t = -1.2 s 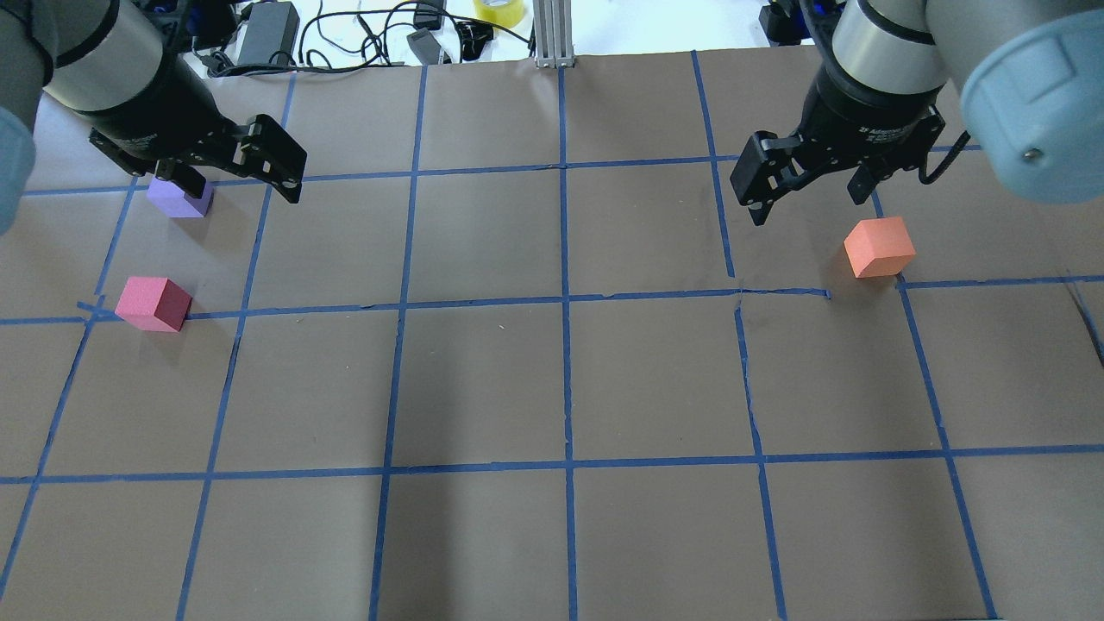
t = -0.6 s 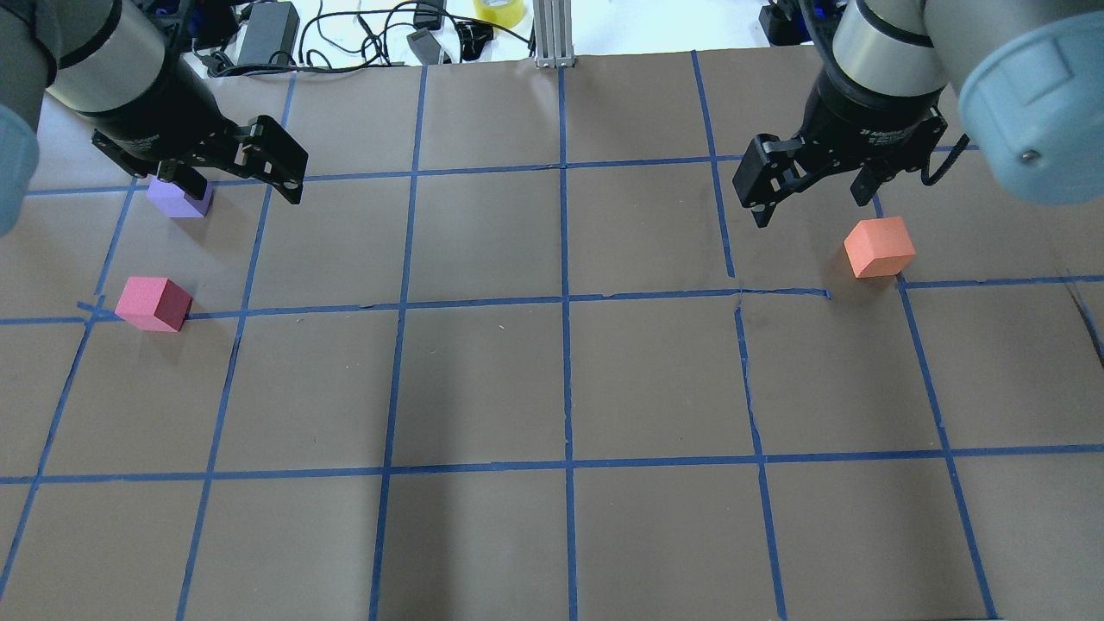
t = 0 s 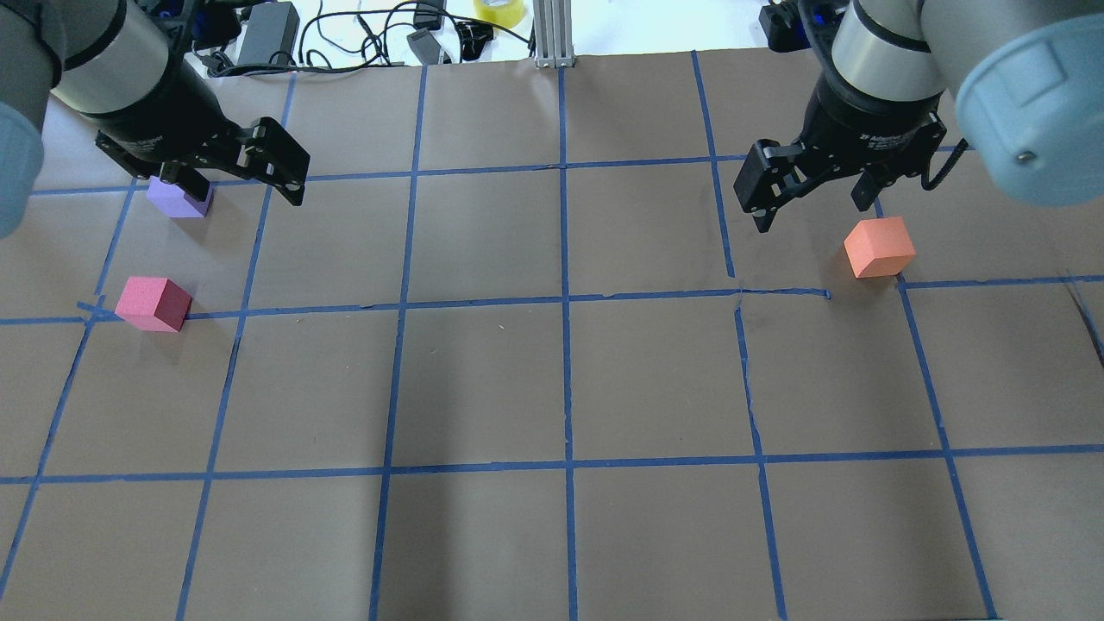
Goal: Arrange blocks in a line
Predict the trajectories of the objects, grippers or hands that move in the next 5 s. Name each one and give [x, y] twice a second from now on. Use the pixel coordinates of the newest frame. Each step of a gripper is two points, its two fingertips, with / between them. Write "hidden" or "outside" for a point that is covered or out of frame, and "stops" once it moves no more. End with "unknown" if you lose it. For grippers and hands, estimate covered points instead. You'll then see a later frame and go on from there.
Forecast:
robot's right gripper: [763, 223]/[854, 204] [761, 221]/[852, 203] [763, 221]/[854, 202] [765, 221]/[855, 203] [774, 217]/[863, 200] [821, 207]/[906, 188] [883, 205]/[958, 186] [869, 207]/[934, 191] [859, 220]/[919, 207] [856, 231]/[914, 220] [858, 243]/[901, 234]

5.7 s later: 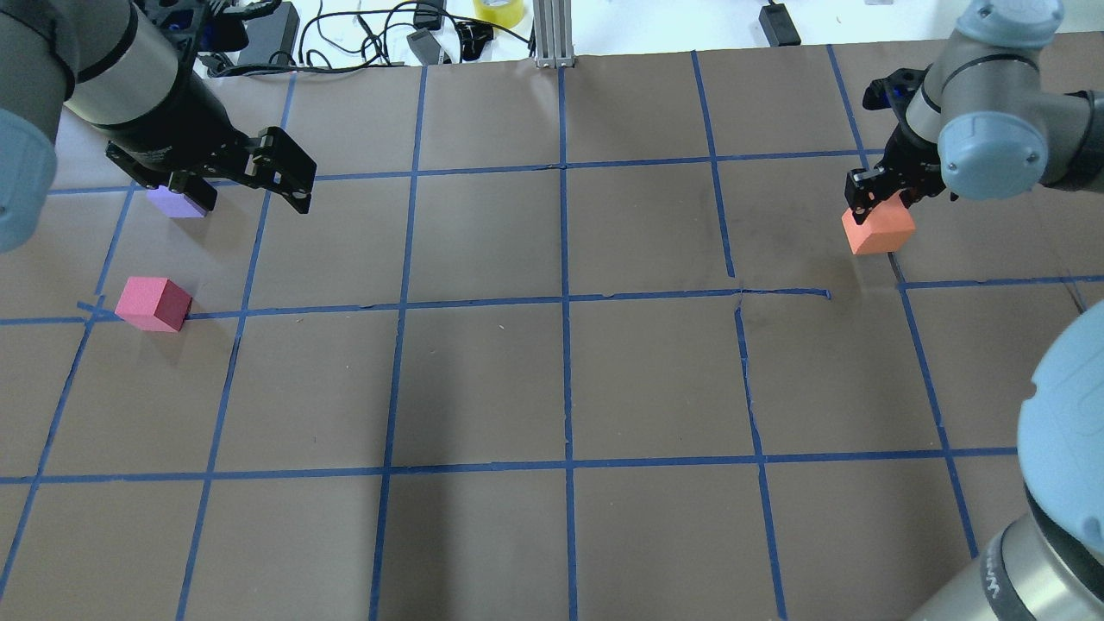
orange block: [878, 224] [763, 222] [647, 220] [579, 226] [557, 239] [535, 252] stops
robot's left gripper: [217, 203]/[303, 205] [218, 203]/[304, 204] [218, 203]/[304, 205] [218, 205]/[304, 207] [217, 205]/[304, 207] [218, 206]/[305, 207] [223, 193]/[308, 195] [219, 182]/[304, 183] [237, 178]/[317, 175] [355, 164]/[421, 155] [459, 184]/[518, 173]
robot's right gripper: [858, 217]/[892, 212] [743, 199]/[781, 197] [617, 207]/[652, 208] [554, 221]/[588, 220] [530, 235]/[563, 235] [520, 245]/[554, 244] [508, 229]/[568, 227] [563, 195]/[634, 194] [692, 179]/[773, 170] [732, 179]/[817, 167] [744, 185]/[833, 172]

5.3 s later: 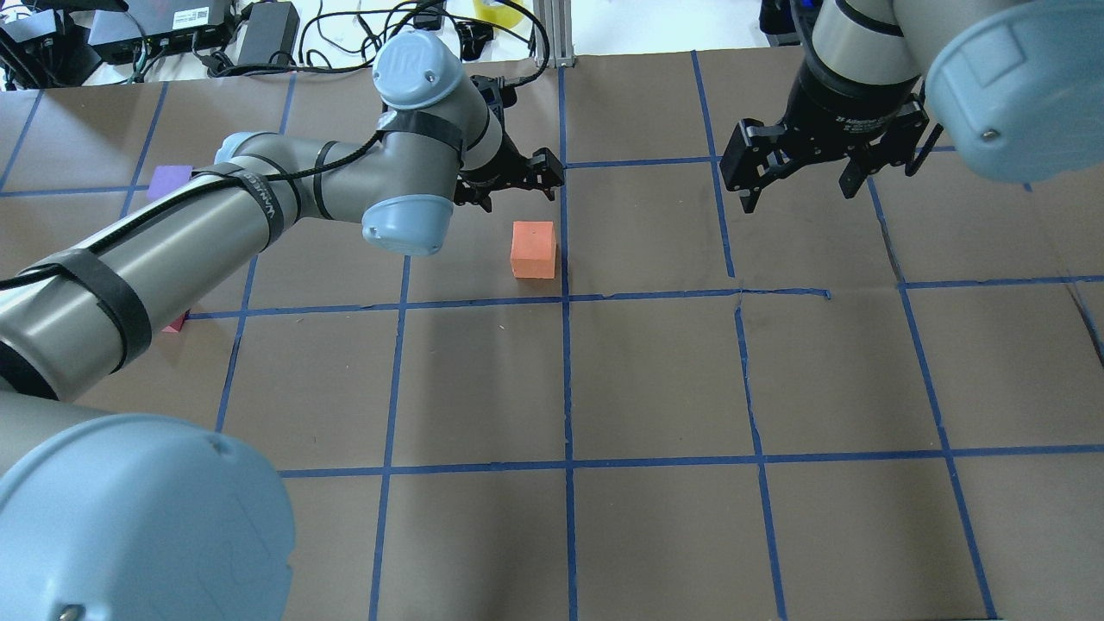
orange block: [533, 248] [534, 248] [519, 237] [447, 214] [320, 209] [193, 204] [181, 218] [168, 233] stops
robot's left gripper: [488, 201]/[546, 190] [508, 234]/[564, 223] [517, 235]/[549, 228] [420, 191]/[451, 183] [262, 180]/[289, 176] [176, 190]/[203, 188] [136, 207]/[162, 206] [147, 222]/[172, 220] [152, 230]/[177, 227] [137, 226]/[178, 225] [76, 200]/[143, 200]
robot's right gripper: [750, 204]/[841, 191] [764, 216]/[855, 199] [775, 219]/[867, 201] stops

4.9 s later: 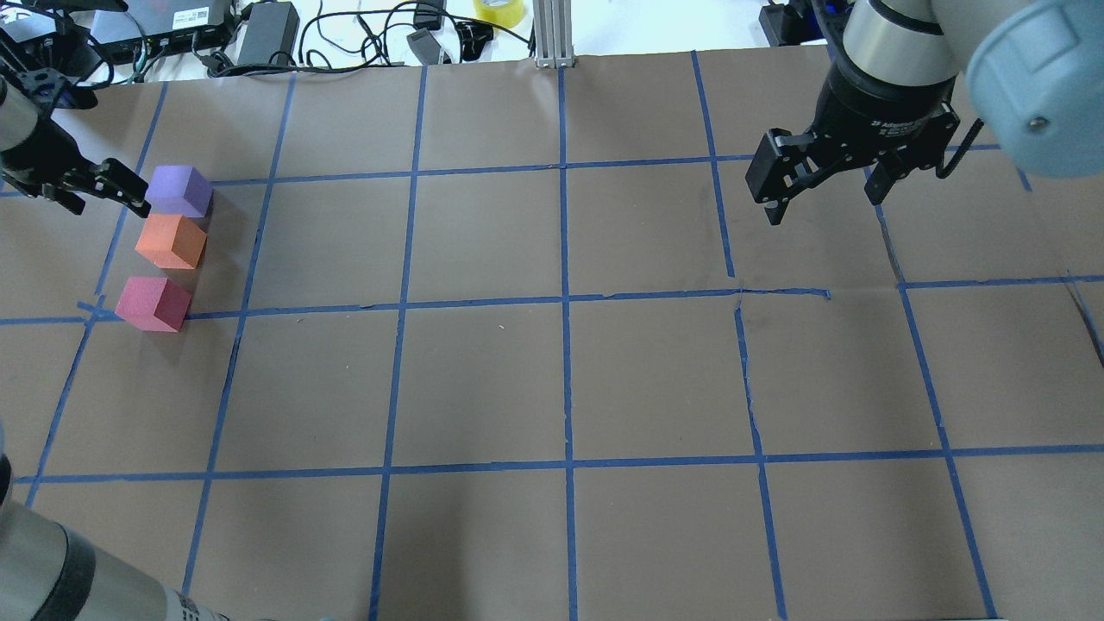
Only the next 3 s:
robot's left gripper: [84, 210]/[146, 211] [186, 173]/[264, 166] [337, 182]/[422, 173] [271, 186]/[364, 176] [186, 174]/[284, 162] [185, 189]/[282, 177] [188, 194]/[285, 182]

